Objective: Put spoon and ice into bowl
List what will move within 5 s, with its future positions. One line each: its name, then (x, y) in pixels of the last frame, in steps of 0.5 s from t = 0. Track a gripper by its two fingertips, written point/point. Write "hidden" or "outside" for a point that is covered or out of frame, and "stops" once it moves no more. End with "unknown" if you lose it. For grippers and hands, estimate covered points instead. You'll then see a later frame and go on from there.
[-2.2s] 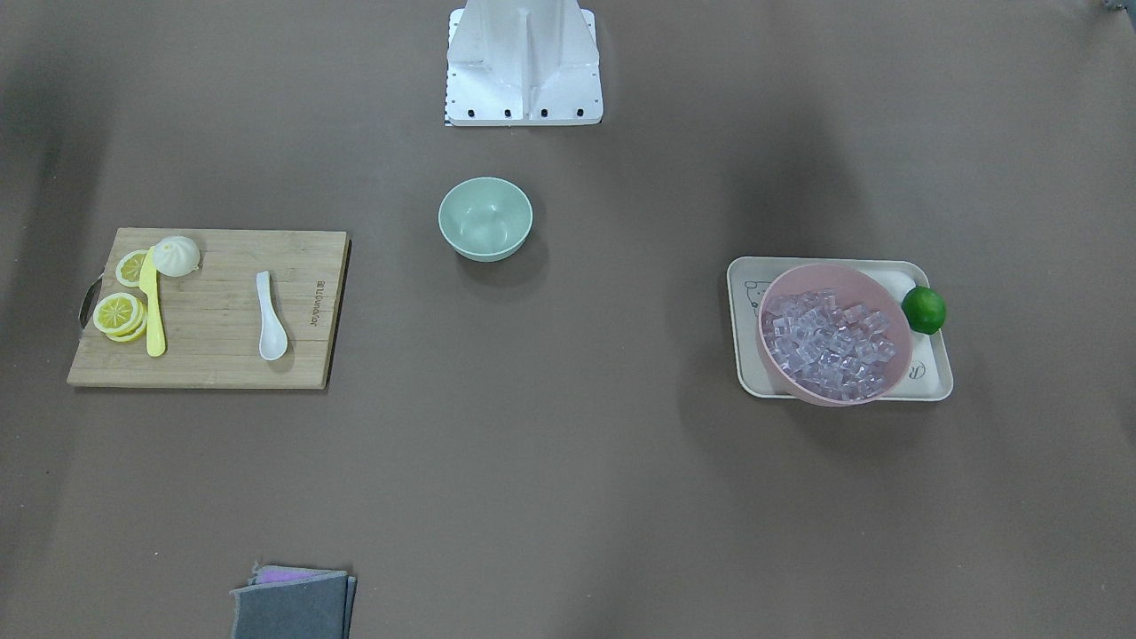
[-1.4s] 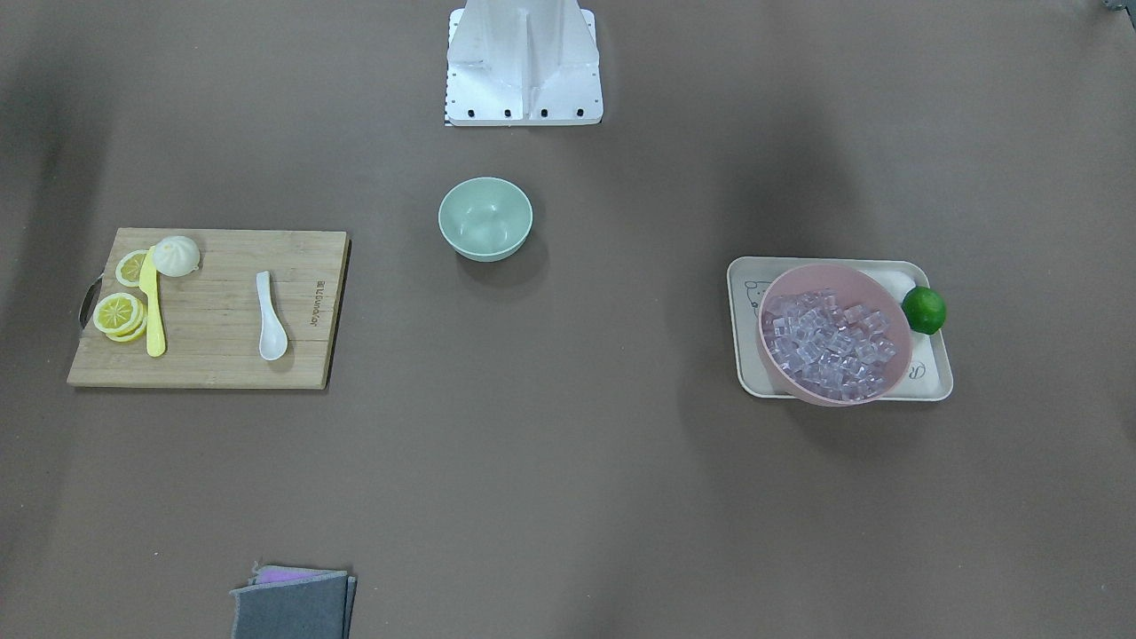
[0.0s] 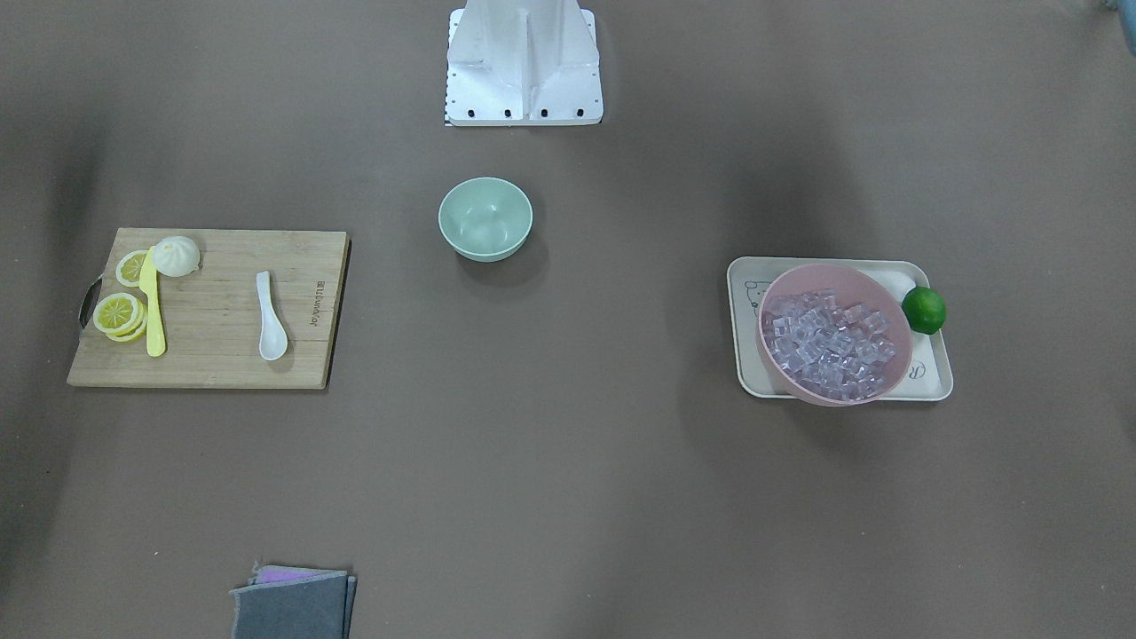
clear ice cube: (808, 318) (808, 318) (808, 318) (808, 318) (808, 318) (808, 318) (808, 318) (808, 318) (798, 302) (737, 278) (642, 252)
robot's left gripper: outside (1029, 264)/(963, 238) (903, 294)/(841, 274) (862, 321)/(801, 310) (835, 323)/(786, 313) (831, 322)/(786, 314) (830, 324)/(789, 317) (820, 324)/(794, 319) (813, 311)/(789, 306) (758, 286)/(735, 280) (611, 251)/(590, 245)
robot's right gripper: outside (76, 228)/outside (189, 254)/(114, 267) (202, 257)/(127, 270) stops

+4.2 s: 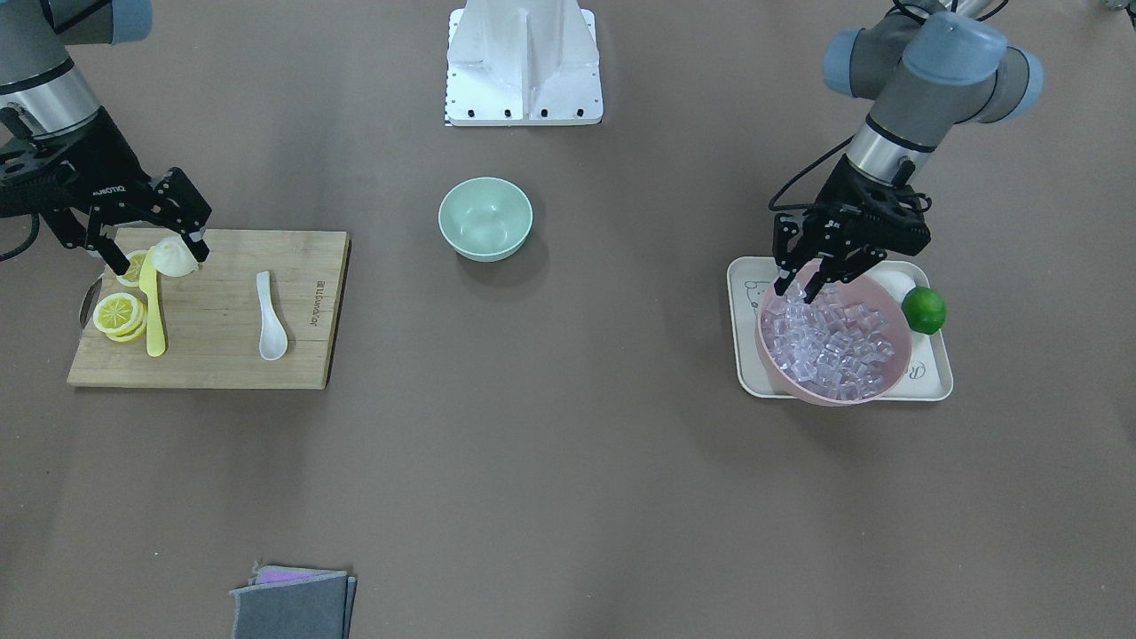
clear ice cube: (793, 293) (698, 267) (603, 241) (516, 219) (496, 222) (477, 225) stops
robot's left gripper: (801, 300)/(778, 294) (704, 273)/(682, 267) (562, 236)/(542, 231) (518, 226)/(498, 221) (523, 225)/(488, 215) (567, 216)/(510, 198) (803, 286)/(740, 274) outside/(1061, 270) outside stops
robot's right gripper: (202, 259)/(127, 270) (199, 260)/(125, 271) (197, 261)/(122, 271) (195, 263)/(120, 274) (197, 264)/(121, 275) (203, 268)/(128, 278) (227, 274)/(153, 284) (250, 272)/(179, 283) (274, 280)/(205, 292) (298, 287)/(236, 302) (287, 297)/(245, 306)

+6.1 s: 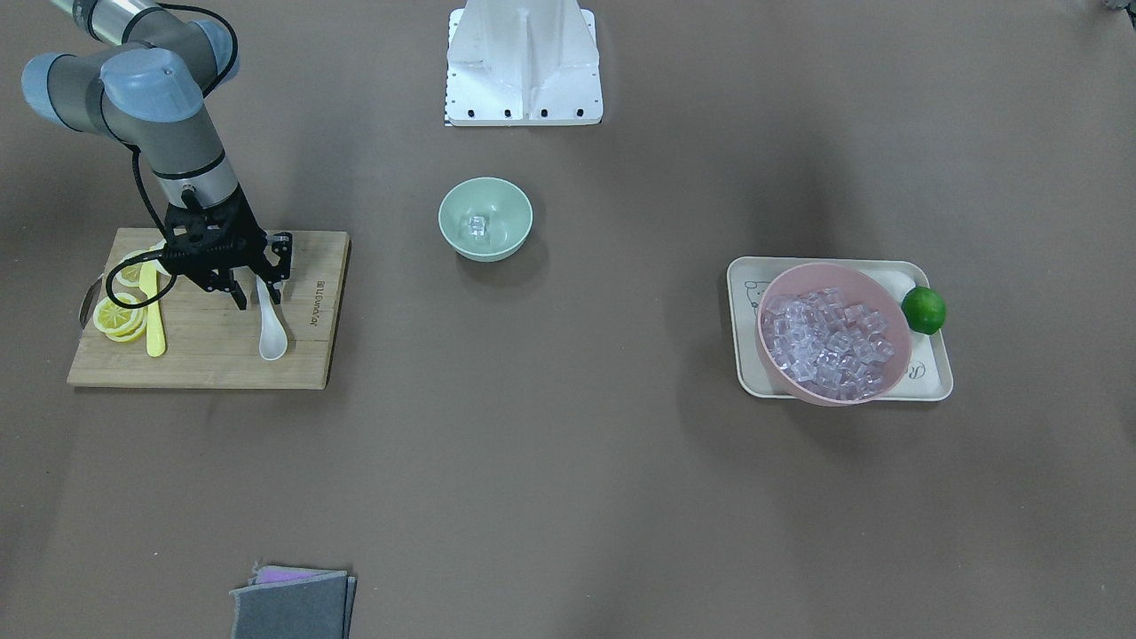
white ceramic spoon: (272, 321) (272, 321) (272, 321) (272, 321) (297, 308) (348, 281) (402, 252) (448, 227) (476, 211) stops
robot's right gripper: (275, 301)/(243, 306) (280, 298)/(252, 303) (280, 297)/(252, 302) (277, 297)/(259, 300) (295, 288)/(282, 291) (355, 256)/(344, 261) (414, 224)/(404, 231) (439, 197)/(430, 204) (454, 177)/(444, 184) (477, 164)/(428, 191) (411, 215)/(342, 236)

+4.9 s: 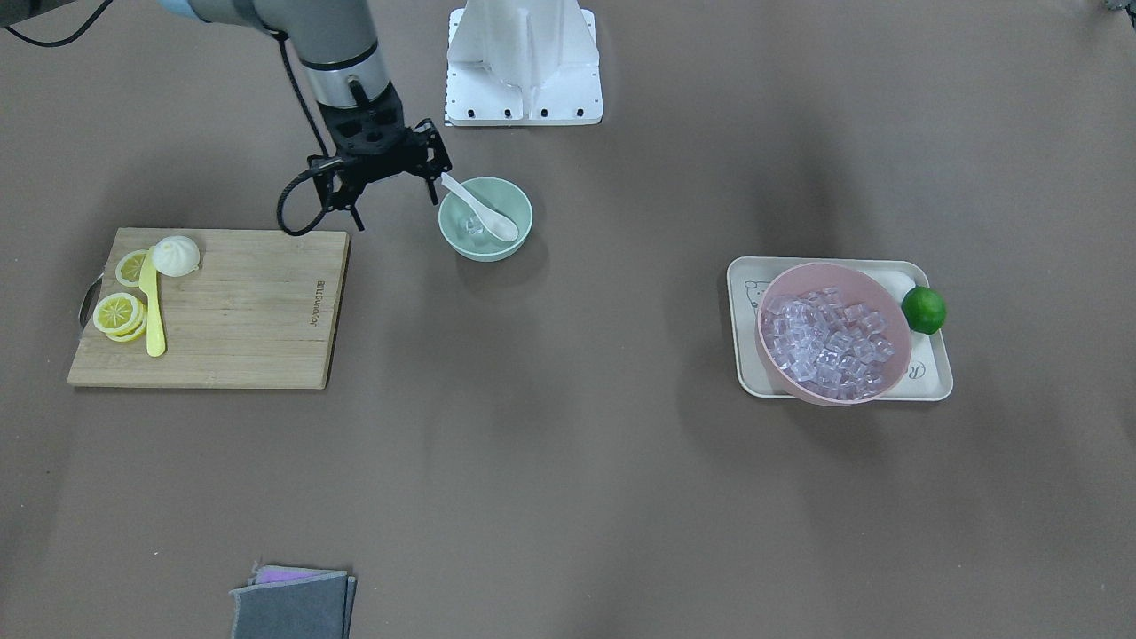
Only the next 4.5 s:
robot's right gripper: (427, 205)/(361, 228) (252, 273)/(165, 287) outside outside outside outside outside stops

